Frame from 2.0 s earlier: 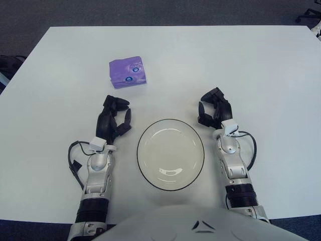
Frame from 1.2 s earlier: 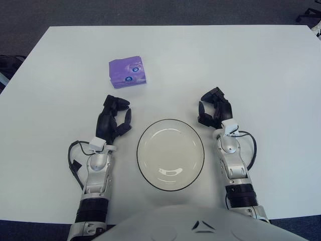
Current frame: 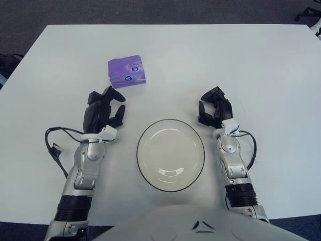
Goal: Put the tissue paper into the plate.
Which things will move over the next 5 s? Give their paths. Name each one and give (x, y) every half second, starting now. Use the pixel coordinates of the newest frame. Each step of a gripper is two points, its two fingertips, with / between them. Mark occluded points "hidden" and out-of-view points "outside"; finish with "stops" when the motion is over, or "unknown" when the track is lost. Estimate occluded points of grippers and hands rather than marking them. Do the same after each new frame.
purple tissue pack: (127, 72) (127, 72) (127, 72) (127, 72) (127, 72) (126, 71) (131, 72) (135, 73) (140, 74) (142, 74) (143, 75)
left gripper: (124, 105)/(125, 100) (122, 94)/(123, 89) (124, 85)/(121, 70) (125, 77)/(119, 52) (127, 80)/(123, 51) (129, 82)/(127, 50) (134, 84)/(137, 54) (139, 86)/(144, 57) (146, 88)/(150, 57) (149, 89)/(152, 58) (150, 89)/(152, 59)

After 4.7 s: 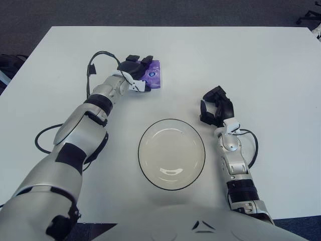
purple tissue pack: (143, 75) (143, 75) (143, 74) (142, 72) (141, 71) (143, 65) (149, 61) (158, 87) (167, 112) (174, 134) (174, 136)
left gripper: (150, 89)/(152, 58) (149, 89)/(151, 60) (148, 88)/(150, 61) (148, 85)/(148, 59) (147, 82)/(145, 56) (149, 78)/(147, 50) (154, 76)/(153, 43) (156, 101)/(167, 69) (158, 125)/(181, 95) (158, 146)/(192, 119) (156, 148)/(192, 129)

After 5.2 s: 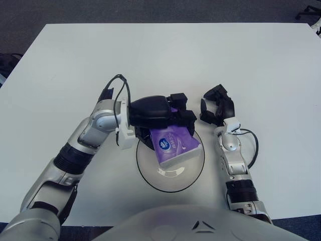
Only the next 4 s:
purple tissue pack: (174, 138) (174, 138) (176, 135) (173, 140) (171, 144) stops
left gripper: (155, 150)/(193, 133) (157, 150)/(192, 132) (161, 148)/(201, 118) (160, 147)/(202, 117) (159, 146)/(202, 115) (162, 131)/(197, 103) (165, 96)/(175, 81) (127, 77)/(127, 70) (122, 86)/(122, 81)
right gripper: (202, 99)/(204, 96) (202, 100)/(203, 97) (203, 95)/(203, 92) (202, 92)/(203, 89) (202, 89)/(203, 87) (204, 89)/(204, 87) (206, 93)/(206, 90) (205, 98)/(206, 95) (205, 98)/(206, 95)

